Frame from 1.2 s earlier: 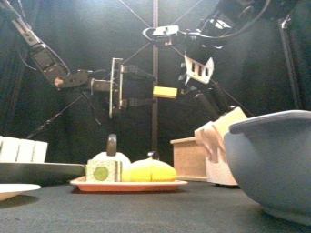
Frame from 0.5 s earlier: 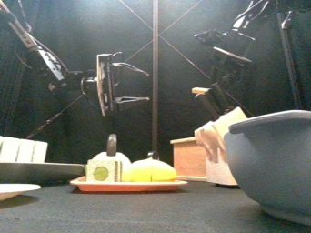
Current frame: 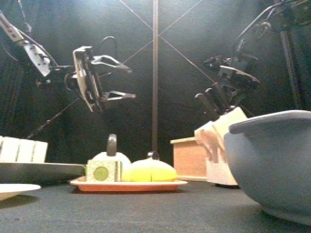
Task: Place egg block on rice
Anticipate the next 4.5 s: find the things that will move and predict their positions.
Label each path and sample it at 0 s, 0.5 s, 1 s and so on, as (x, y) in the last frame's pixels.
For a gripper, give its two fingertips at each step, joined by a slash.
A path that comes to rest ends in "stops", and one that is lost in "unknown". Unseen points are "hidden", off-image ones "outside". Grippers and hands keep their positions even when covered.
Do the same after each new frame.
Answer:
right gripper: (220, 117)/(215, 118) (221, 126)/(216, 127) (222, 134)/(217, 134) (222, 135)/(217, 135) (222, 135)/(217, 135) (222, 135)/(217, 135) (223, 135)/(216, 135) (225, 135)/(215, 135) (225, 130)/(213, 130) (222, 130)/(212, 130)

